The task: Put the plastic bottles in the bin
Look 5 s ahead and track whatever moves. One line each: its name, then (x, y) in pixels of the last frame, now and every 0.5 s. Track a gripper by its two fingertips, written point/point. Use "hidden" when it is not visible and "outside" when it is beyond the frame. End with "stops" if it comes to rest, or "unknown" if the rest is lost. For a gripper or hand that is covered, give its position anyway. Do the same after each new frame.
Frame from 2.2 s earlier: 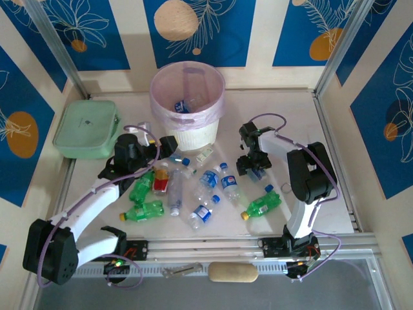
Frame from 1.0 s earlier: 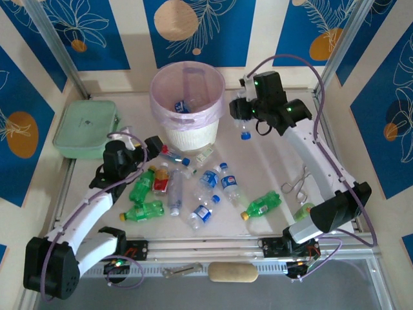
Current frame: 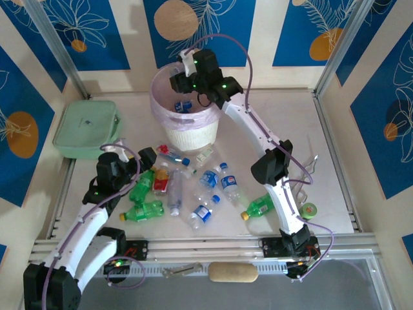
clear bottle with blue cap: (181, 85) (178, 92) (175, 99) (173, 104) stops
green plastic bottle: (142, 186) (142, 186) (142, 186) (142, 186) (142, 186) (142, 186) (142, 186) (142, 186) (142, 186) (141, 183) (138, 159)
bottle with red and gold label: (161, 180) (161, 180) (161, 180) (161, 180) (161, 180) (161, 180) (161, 180) (162, 180) (170, 181) stops
clear bottle with white cap: (175, 192) (175, 192) (175, 192) (175, 192) (175, 192) (175, 192) (175, 192) (175, 192) (185, 192) stops
robot's left gripper: (135, 157)/(152, 150) (134, 157)/(150, 150) (134, 157)/(151, 150) (134, 160)/(151, 153) (129, 160)/(151, 158) (130, 171)/(153, 171) (128, 177)/(151, 178) (131, 181)/(153, 182) (135, 187)/(155, 188) (137, 186)/(151, 186) (133, 163)/(147, 164)
robot's right gripper: (173, 80)/(183, 76) (171, 91)/(181, 87) (167, 91)/(183, 84) (162, 85)/(182, 75) (182, 109)/(203, 98) (228, 129)/(251, 129) (248, 131)/(269, 137) (253, 131)/(274, 138) (256, 130)/(276, 138) stops

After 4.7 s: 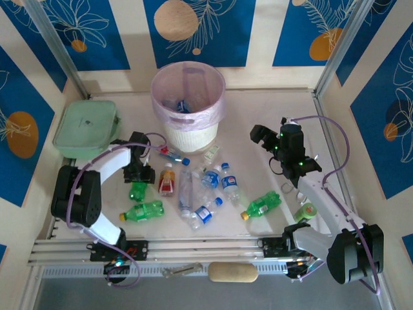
green plastic bottle: (140, 181) (137, 144) (151, 113) (176, 86) (192, 90) (193, 99) (198, 103) (203, 106) stops
robot's left gripper: (136, 183)/(149, 183) (131, 144)/(145, 144) (140, 89)/(154, 89) (176, 62)/(188, 63) (193, 89)/(204, 92) (192, 97)/(203, 101) (189, 96)/(209, 102) (184, 88)/(205, 94) (157, 120)/(179, 123) (144, 136)/(167, 136) (145, 136)/(168, 135)
robot's right gripper: (257, 130)/(277, 139) (257, 129)/(276, 138) (257, 129)/(275, 139) (258, 132)/(276, 142) (260, 134)/(278, 144) (261, 134)/(278, 145) (260, 135)/(278, 146) (258, 138)/(278, 149) (254, 178)/(277, 187) (263, 203)/(286, 216) (254, 198)/(274, 214)

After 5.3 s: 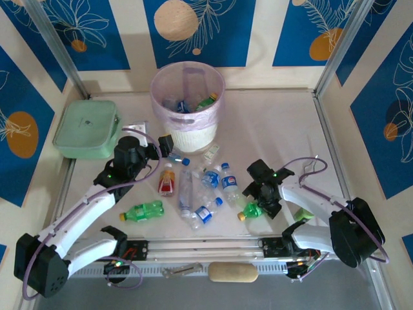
green plastic bottle: (259, 207) (257, 201) (254, 175) (247, 114) (210, 68) (183, 87) (180, 101) (177, 107) stops
robot's left gripper: (145, 136)/(168, 135) (144, 136)/(166, 135) (141, 138)/(164, 137) (135, 149)/(155, 142) (137, 157)/(154, 148) (139, 159)/(156, 151) (139, 159)/(156, 151) (139, 159)/(156, 151) (139, 159)/(156, 151) (142, 161)/(160, 154) (138, 170)/(158, 162)
robot's right gripper: (251, 197)/(268, 212) (253, 201)/(265, 210) (250, 172)/(262, 179) (239, 109)/(252, 112) (200, 66)/(213, 64) (175, 86)/(186, 82) (173, 104)/(184, 100) (171, 105)/(186, 99) (166, 96)/(185, 88) (167, 85)/(188, 75) (189, 112)/(211, 102)

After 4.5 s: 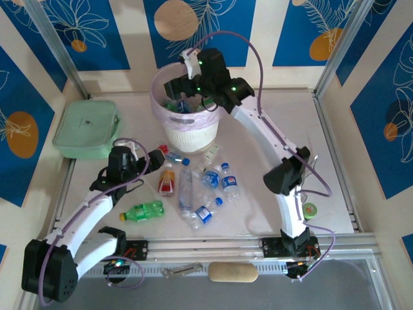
green plastic bottle: (203, 105) (203, 105) (203, 105) (203, 105) (203, 105) (203, 105) (206, 101) (208, 97) stops
green plastic bottle: (143, 212) (143, 212) (143, 212) (143, 212) (143, 212) (142, 209) (138, 196) hidden hidden (131, 142) (131, 143)
white bin with purple liner: (188, 105) (188, 105) (188, 105) (188, 105) (188, 105) (188, 105) (191, 102) (194, 99) stops
bottle with red and gold label: (167, 181) (167, 181) (167, 181) (167, 181) (167, 181) (167, 181) (169, 174) (177, 169) (178, 165) stops
bottle with red and blue label: (172, 154) (172, 154) (172, 154) (172, 154) (172, 154) (172, 154) (177, 152) (185, 150) stops
robot's left gripper: (142, 162)/(160, 155) (137, 171)/(157, 163) (132, 194)/(152, 179) (140, 219)/(161, 202) (148, 225)/(165, 206) (146, 219)/(160, 199) (140, 207)/(152, 187) (144, 189)/(161, 173) (135, 150)/(158, 144) (144, 120)/(164, 123) (138, 123)/(156, 128)
robot's right gripper: (168, 86)/(189, 76) (191, 114)/(213, 104) (218, 127)/(239, 125) (234, 124)/(255, 125) (239, 127)/(260, 129) (240, 126)/(261, 129) (238, 128)/(259, 130) (238, 128)/(258, 130) (238, 127)/(258, 130) (236, 128)/(255, 132) (236, 129)/(255, 132)

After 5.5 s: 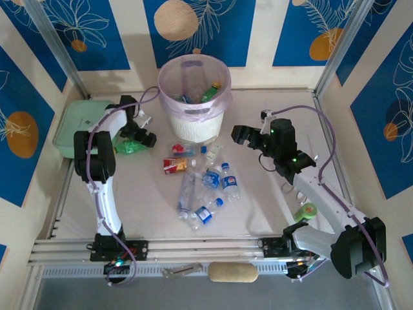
green plastic bottle: (129, 147) (126, 155) (127, 160) (128, 157) (132, 124) (165, 73) (191, 62) (198, 82) (198, 95) (194, 100) (193, 100)
robot's left gripper: (134, 139)/(151, 145) (126, 148)/(145, 154) (124, 156)/(142, 161) (128, 155)/(139, 158) (125, 121)/(137, 122) (163, 57)/(175, 60) (193, 58)/(204, 61) (202, 87)/(212, 91) (196, 87)/(215, 95) (192, 78)/(213, 85) (169, 111)/(191, 115)
robot's right gripper: (235, 129)/(255, 132) (234, 129)/(254, 132) (233, 130)/(253, 133) (234, 130)/(253, 133) (235, 129)/(255, 133) (237, 133)/(256, 138) (241, 135)/(260, 140) (242, 136)/(261, 142) (242, 136)/(261, 142) (234, 146)/(253, 150) (219, 175)/(239, 174)

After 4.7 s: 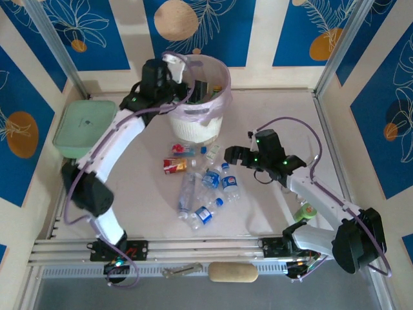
Pepsi bottle: (229, 183) (229, 183) (225, 183) (226, 182) (227, 181) (239, 157) (240, 115) (229, 68) (185, 63) (181, 79) (181, 83)
clear bottle with white cap: (187, 194) (187, 194) (184, 194) (174, 195) stops
robot's left gripper: (184, 78)/(206, 85) (161, 136)/(181, 136) (156, 156)/(174, 150) (157, 155)/(174, 148) (157, 155)/(174, 149) (156, 155)/(174, 148) (155, 157)/(173, 150) (149, 161)/(166, 153) (144, 166)/(161, 157) (140, 167)/(157, 158) (140, 168)/(157, 159)
robot's right gripper: (228, 155)/(248, 157) (217, 183)/(236, 180) (220, 188)/(239, 183) (219, 187)/(236, 184) (221, 185)/(233, 183) (229, 163)/(241, 163) (237, 111)/(248, 111) (221, 72)/(231, 71) (179, 66)/(189, 62) (176, 86)/(185, 82) (173, 89)/(188, 82)

